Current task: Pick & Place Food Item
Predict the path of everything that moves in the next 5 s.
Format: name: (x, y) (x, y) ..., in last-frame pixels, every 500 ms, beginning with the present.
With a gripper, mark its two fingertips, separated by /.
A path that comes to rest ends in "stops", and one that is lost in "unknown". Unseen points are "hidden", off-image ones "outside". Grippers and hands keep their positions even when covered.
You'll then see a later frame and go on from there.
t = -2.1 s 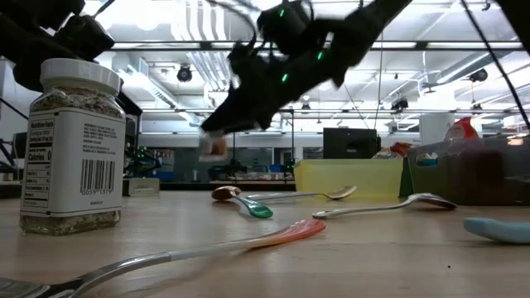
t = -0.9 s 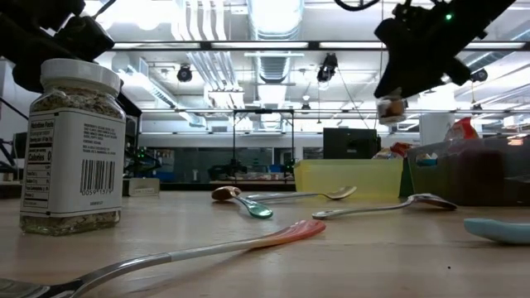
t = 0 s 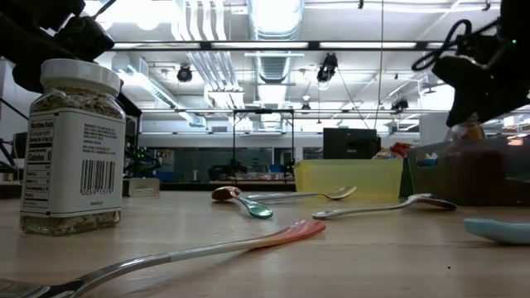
small jar of orange-brown spice: (465, 134) (463, 134) (442, 141) (440, 158) hidden hidden hidden hidden hidden hidden hidden
robot's right gripper: (450, 124)/(467, 125) (446, 126)/(464, 126) (424, 129)/(442, 128) (418, 148)/(437, 147) (417, 162)/(437, 160) (415, 161)/(443, 159) (415, 155)/(447, 152) (392, 114)/(420, 113) (328, 48)/(346, 58) (305, 34)/(307, 51) (284, 50)/(283, 67)

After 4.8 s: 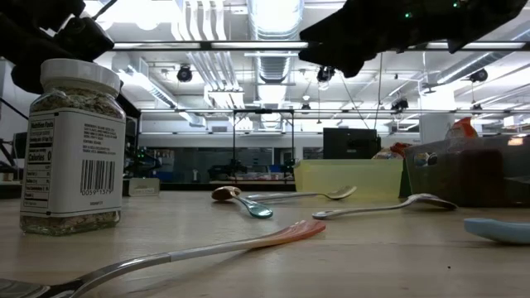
robot's right gripper: (299, 40)/(298, 57) (266, 50)/(265, 68) (232, 41)/(230, 64) (141, 29)/(153, 61) (93, 2)/(120, 55) (91, 4)/(122, 55) (55, 56)/(98, 95) (14, 75)/(72, 110) (30, 92)/(70, 114) (32, 89)/(68, 109) (34, 89)/(67, 108)

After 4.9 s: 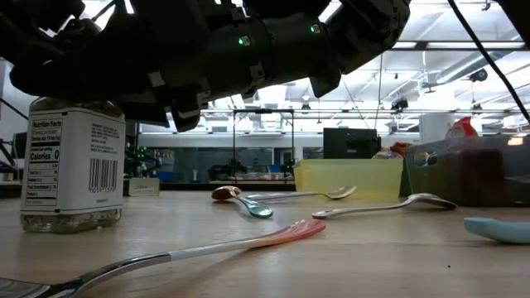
seasoning jar with white lid and label: (74, 147) (73, 147) (72, 147) (81, 127) (113, 96) (218, 52) (328, 46) (406, 63) (444, 87) (464, 116) (477, 138)
robot's right gripper: (34, 89)/(67, 109) (33, 88)/(67, 107) (35, 87)/(66, 105) (37, 80)/(67, 99) (72, 30)/(96, 55) (182, 10)/(198, 30) (313, 17)/(326, 30) (381, 34)/(389, 44) (429, 72)/(440, 76) (449, 104)/(467, 105) (447, 114)/(468, 113)

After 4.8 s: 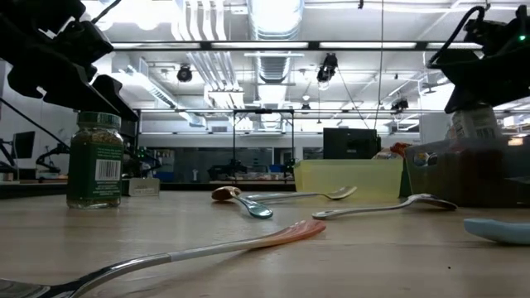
seasoning jar with white lid and label: (476, 134) (478, 144) (479, 153) (480, 163) (480, 164) (480, 166) hidden hidden hidden hidden hidden
robot's right gripper: (448, 111)/(467, 111) (447, 116)/(468, 116) (445, 120)/(468, 120) (446, 136)/(472, 134) (444, 138)/(470, 137) (444, 139)/(471, 137) (440, 139)/(475, 136) (418, 107)/(449, 105) (351, 45)/(375, 52) (282, 22)/(301, 36) (280, 56)/(290, 68)

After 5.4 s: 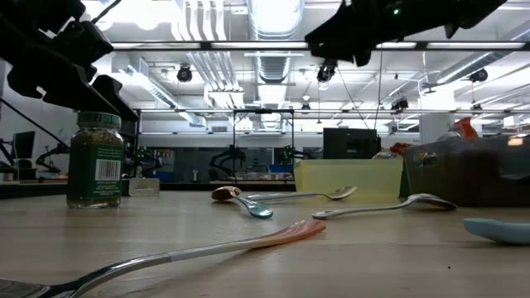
robot's left gripper: (137, 119)/(118, 116) (137, 119)/(118, 116) (137, 119)/(118, 116) (137, 119)/(118, 116) (142, 112)/(127, 105) (148, 79)/(138, 51) (126, 91)/(133, 71) (98, 112)/(117, 101) (97, 116)/(112, 100) (104, 137)/(115, 131) (96, 156)/(115, 158)
robot's right gripper: (304, 43)/(310, 55) (331, 34)/(334, 49) stops

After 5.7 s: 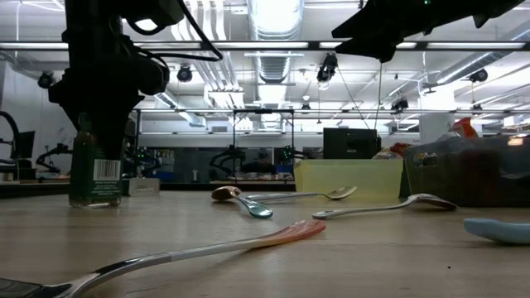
herb jar with green lid and label: (97, 161) (97, 161) (167, 125) (233, 97) (286, 106) (334, 132) (335, 160) (334, 165) stops
robot's left gripper: (101, 157)/(113, 157) (101, 157)/(113, 157) (153, 127)/(164, 121) (230, 89)/(242, 75) (287, 93)/(298, 80) (325, 124)/(340, 115) (324, 148)/(341, 142) (322, 155)/(342, 148) (323, 155)/(343, 148) (327, 150)/(349, 141) (326, 148)/(353, 137)

